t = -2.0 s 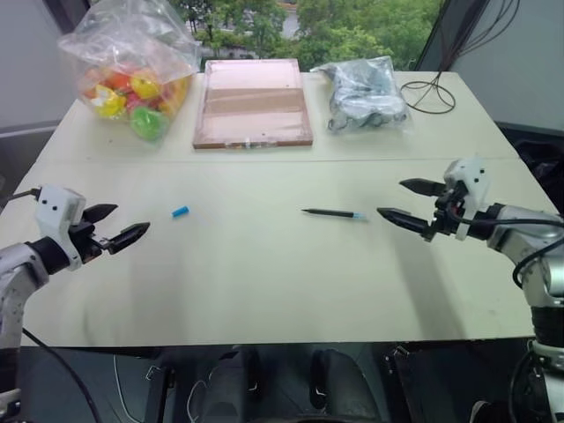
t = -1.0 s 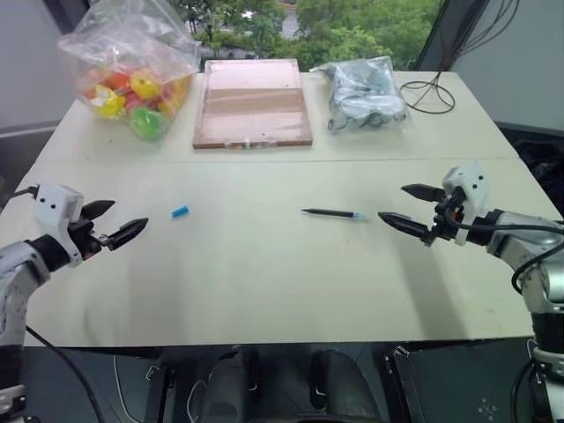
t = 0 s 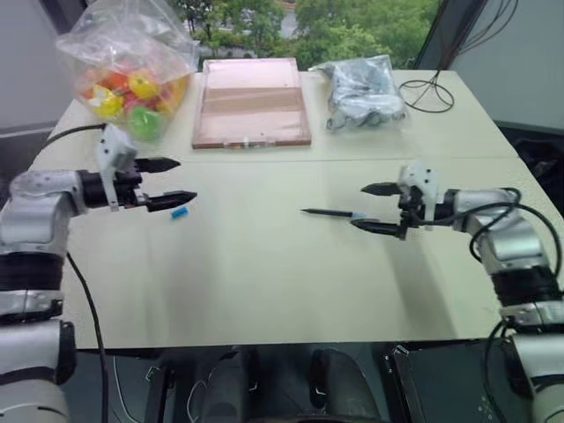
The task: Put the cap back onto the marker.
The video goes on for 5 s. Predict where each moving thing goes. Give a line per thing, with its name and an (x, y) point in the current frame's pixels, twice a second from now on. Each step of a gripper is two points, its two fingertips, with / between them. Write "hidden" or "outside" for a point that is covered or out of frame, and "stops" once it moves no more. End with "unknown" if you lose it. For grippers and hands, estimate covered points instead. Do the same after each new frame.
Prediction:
black marker with blue end: (334, 213) (334, 213) (334, 213) (333, 214) (328, 206) (322, 200) (326, 209) (327, 209) (328, 207) (330, 201) (325, 194)
blue marker cap: (180, 211) (180, 211) (180, 211) hidden (180, 211) (180, 211) (180, 211) (179, 211) (183, 205) (197, 192) (228, 188)
left gripper: (181, 163)/(197, 194) (204, 169)/(218, 199) (220, 174)/(233, 205) (221, 175)/(236, 205) (189, 185)/(207, 213) (162, 196)/(182, 222) (174, 198)/(193, 222) (177, 204)/(188, 221) (183, 202)/(186, 209) (197, 189)/(200, 195) (229, 185)/(231, 192)
right gripper: (360, 189)/(350, 222) (334, 194)/(327, 225) (316, 200)/(312, 226) (316, 210)/(314, 219) (308, 204)/(308, 211) (298, 200)/(299, 206) (302, 208)/(303, 215) (304, 207)/(305, 214) (305, 205)/(305, 212) (307, 199)/(307, 206) (302, 193)/(302, 200)

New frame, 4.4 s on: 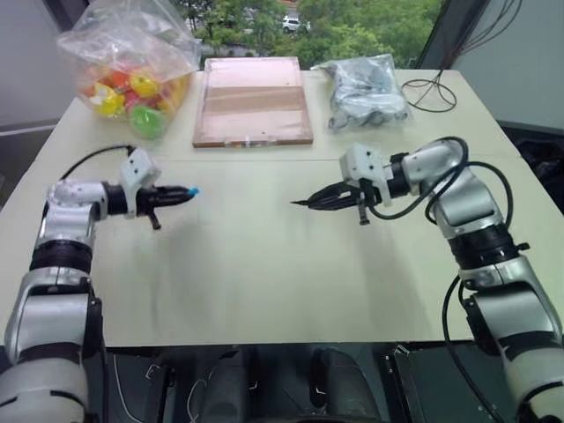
black marker with blue end: (331, 202) (326, 195) (321, 189) (318, 185) (317, 185) (317, 187) (317, 189) (315, 193) (312, 197) stops
blue marker cap: (190, 192) (222, 189) (253, 186) (269, 188) (268, 190) (274, 190) (278, 191) (277, 194) stops
left gripper: (191, 189)/(194, 196) (222, 186)/(224, 193) (254, 183)/(255, 190) (270, 184)/(271, 192) (268, 185)/(270, 194) (274, 186)/(275, 195) (278, 188)/(280, 197) (277, 190)/(278, 199) stops
right gripper: (308, 200)/(308, 207) (303, 194)/(303, 201) (299, 188)/(299, 196) (295, 184)/(296, 192) (294, 183)/(295, 191) (294, 186)/(295, 194) (295, 188)/(295, 196) (293, 191)/(293, 199) (291, 194)/(290, 202) stops

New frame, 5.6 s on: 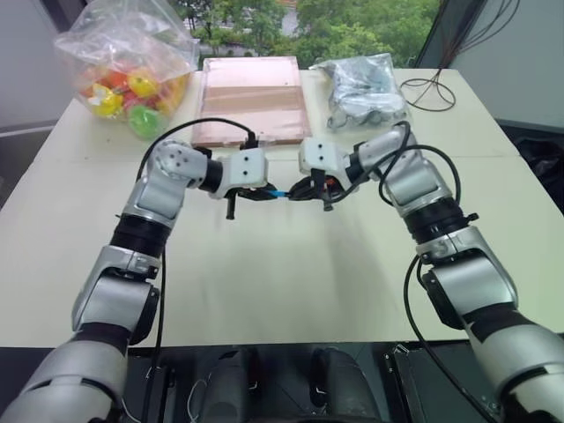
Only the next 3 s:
black marker with blue end: (309, 195) (312, 193) (298, 192) (307, 191) (332, 170) (420, 204) (420, 214)
blue marker cap: (277, 194) (279, 191) (266, 193) (277, 188) (309, 157) (401, 181) (403, 191)
left gripper: (277, 189)/(278, 197) (279, 188)/(280, 196) (293, 169)/(293, 203) (289, 167)/(288, 196) (264, 153)/(269, 182) (217, 160)/(238, 170) (208, 179)/(237, 184)
right gripper: (289, 191)/(288, 199) (292, 189)/(291, 197) (278, 190)/(278, 197) (289, 186)/(289, 193) (323, 160)/(320, 166) (412, 189)/(406, 194) (412, 198)/(405, 202)

